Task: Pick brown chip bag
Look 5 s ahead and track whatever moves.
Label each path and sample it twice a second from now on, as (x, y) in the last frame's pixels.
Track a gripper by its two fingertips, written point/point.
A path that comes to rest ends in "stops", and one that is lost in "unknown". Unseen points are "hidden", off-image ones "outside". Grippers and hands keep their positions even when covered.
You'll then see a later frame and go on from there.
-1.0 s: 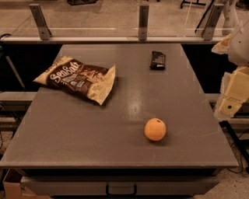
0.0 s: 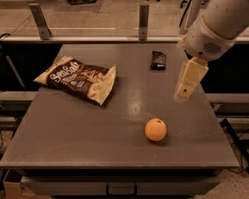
brown chip bag: (79, 79) (79, 79) (79, 79) (79, 79) (79, 79) (80, 80) (82, 79) (87, 75) (95, 67) (99, 72) (103, 78)
robot gripper: (178, 100)/(178, 45) (147, 97)/(150, 50) (116, 95)/(122, 54) (91, 93)/(98, 61) (79, 93)/(84, 73) (83, 88)/(84, 79) (89, 81)/(88, 76) (95, 69)/(94, 65) (100, 50)/(98, 44) (100, 61)/(99, 51) (100, 72)/(100, 59)

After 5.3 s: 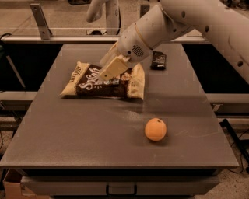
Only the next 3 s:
robot gripper: (100, 79)/(101, 63) (99, 97)/(103, 60) (100, 107)/(105, 64) (99, 102)/(102, 71) (98, 96)/(100, 76) (97, 90)/(98, 77) (96, 81)/(97, 74)

